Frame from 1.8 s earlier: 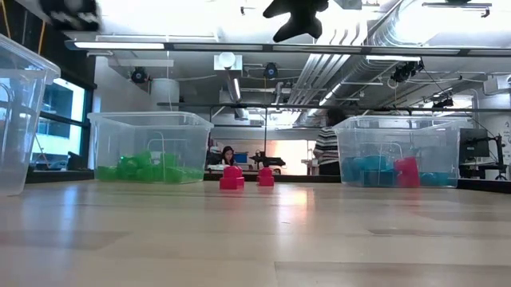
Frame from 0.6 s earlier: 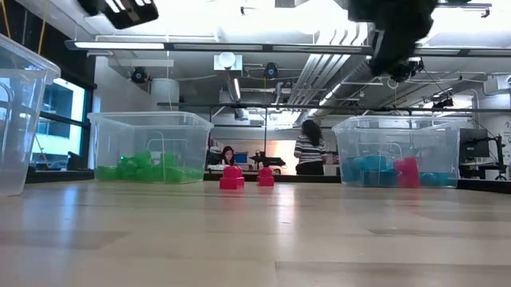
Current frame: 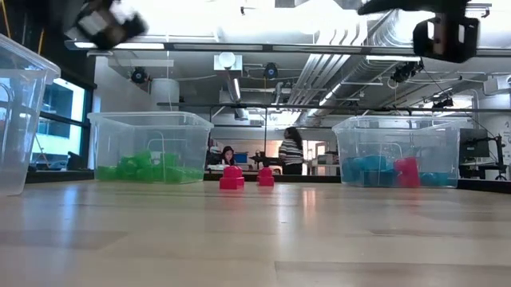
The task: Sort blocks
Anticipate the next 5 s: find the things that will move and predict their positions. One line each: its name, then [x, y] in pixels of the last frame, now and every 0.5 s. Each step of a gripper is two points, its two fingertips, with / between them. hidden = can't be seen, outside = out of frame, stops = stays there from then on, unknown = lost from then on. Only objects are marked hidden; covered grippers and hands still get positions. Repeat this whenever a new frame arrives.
red block: hidden hidden hidden hidden [150, 187] [150, 187] [150, 187] [165, 173] [145, 114] hidden hidden
robot's left gripper: [65, 24]/[65, 24] outside outside [144, 138]/[144, 138] [171, 99]/[171, 99] [194, 127]/[157, 127] [187, 171]/[129, 177] [177, 206]/[145, 210] [151, 98]/[140, 95] outside outside
robot's right gripper: [360, 19]/[360, 19] [377, 16]/[377, 16] [421, 9]/[421, 9] [432, 4]/[432, 4] outside outside outside outside outside outside outside

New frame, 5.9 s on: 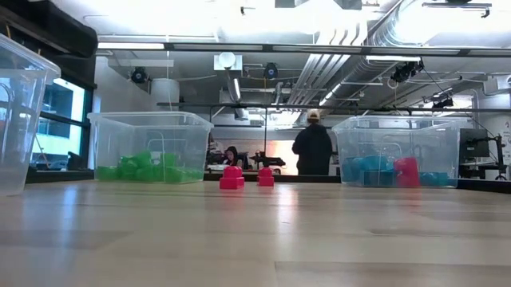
red block: hidden hidden hidden [148, 191] [190, 187] [190, 187] [196, 187] [172, 144] [151, 81] hidden hidden
robot's left gripper: outside outside outside [150, 166]/[150, 166] [215, 75]/[214, 75] [216, 151]/[168, 151] [225, 206]/[172, 212] [162, 175]/[146, 173] [154, 50]/[149, 39] outside [62, 22]/outside

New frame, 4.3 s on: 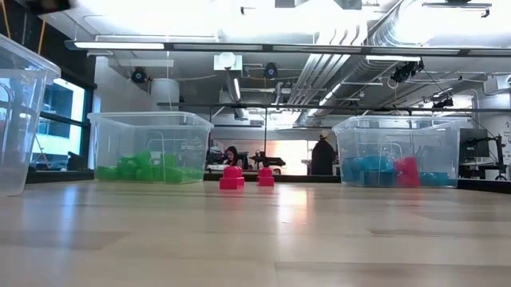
red block: [232, 179] [232, 179] [232, 179] [232, 179] [232, 179] [232, 179] [245, 140] hidden hidden [2, 178] [2, 178]
robot's left gripper: outside outside [184, 58]/[198, 39] [232, 151]/[259, 143] [230, 161]/[258, 159] [225, 188]/[255, 188] [241, 184]/[250, 184] [178, 46]/[180, 36] outside [19, 15]/outside [258, 116]/[277, 105]
robot's right gripper: outside outside outside outside [309, 8]/[309, 8] [310, 11]/[310, 11] stops

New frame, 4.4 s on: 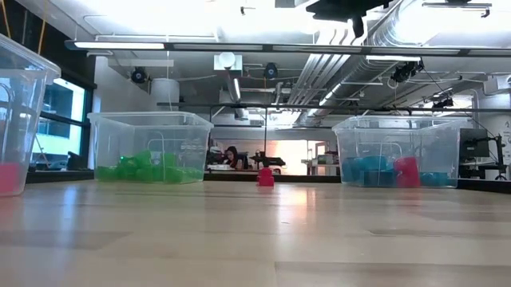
red block: [265, 177] [265, 177] [265, 177] [265, 166] [265, 139] [264, 111] [160, 59] [30, 1] hidden hidden hidden
robot's left gripper: outside [248, 92]/[265, 80] [260, 156]/[282, 152] [255, 171]/[278, 168] [254, 180]/[271, 180] [273, 141]/[278, 140] [167, 38]/[171, 34] outside outside outside [211, 26]/[211, 15]
robot's right gripper: [311, 17]/[311, 17] [311, 16]/[311, 16] [310, 10]/[310, 10] [311, 14]/[311, 14] [312, 20]/[312, 20] [312, 20]/[312, 20] outside outside outside outside outside

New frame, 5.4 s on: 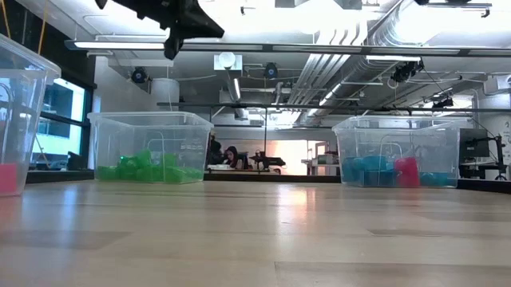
red block: [406, 172] [406, 172] [406, 172] [406, 172] [406, 172] [407, 172] [408, 170] [420, 172] [437, 176] [441, 179] [443, 180]
long blue block: [430, 179] [430, 179] [430, 179] [430, 179] [430, 179] [430, 179] [431, 177] [427, 173] [419, 170] [418, 176] [417, 179]
robot's left gripper: [224, 34]/[224, 34] [219, 43]/[219, 43] [213, 36]/[214, 36] [211, 43]/[211, 43] stops
robot's right gripper: outside [379, 64]/[379, 64] [398, 110]/[408, 110] [399, 134]/[414, 131] [403, 150]/[418, 146] [406, 162]/[420, 156] [406, 170]/[420, 165] [415, 167]/[415, 167] [417, 151]/[417, 151] [421, 148]/[422, 147] [418, 157]/[429, 152]

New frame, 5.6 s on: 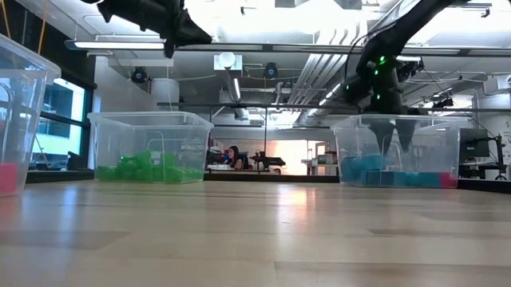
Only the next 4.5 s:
red block: [443, 180] [443, 180] [443, 180] [433, 180] [412, 179] hidden hidden hidden hidden hidden
clear bin with blue blocks: [398, 151] [398, 151] [398, 151] [387, 150] [382, 140] [412, 128] [412, 128] [412, 128] [410, 128] [398, 127]
long blue block: [417, 179] [417, 179] [417, 179] [409, 180] [408, 182] [438, 186] [438, 186] [438, 186] [437, 186] [432, 186]
robot's left gripper: [212, 42]/[212, 41] [214, 35]/[214, 34] [214, 35]/[214, 35] [214, 35]/[214, 35] [215, 35]/[215, 34] outside outside [290, 5]/[290, 5] outside outside
robot's right gripper: [393, 152]/[406, 151] [393, 117]/[408, 116] [339, 118]/[352, 124] [334, 117]/[348, 122] [385, 87]/[394, 102] [469, 47]/[457, 65] outside/[409, 9] [402, 62]/[416, 63] [449, 96]/[449, 96] [434, 116]/[434, 116]

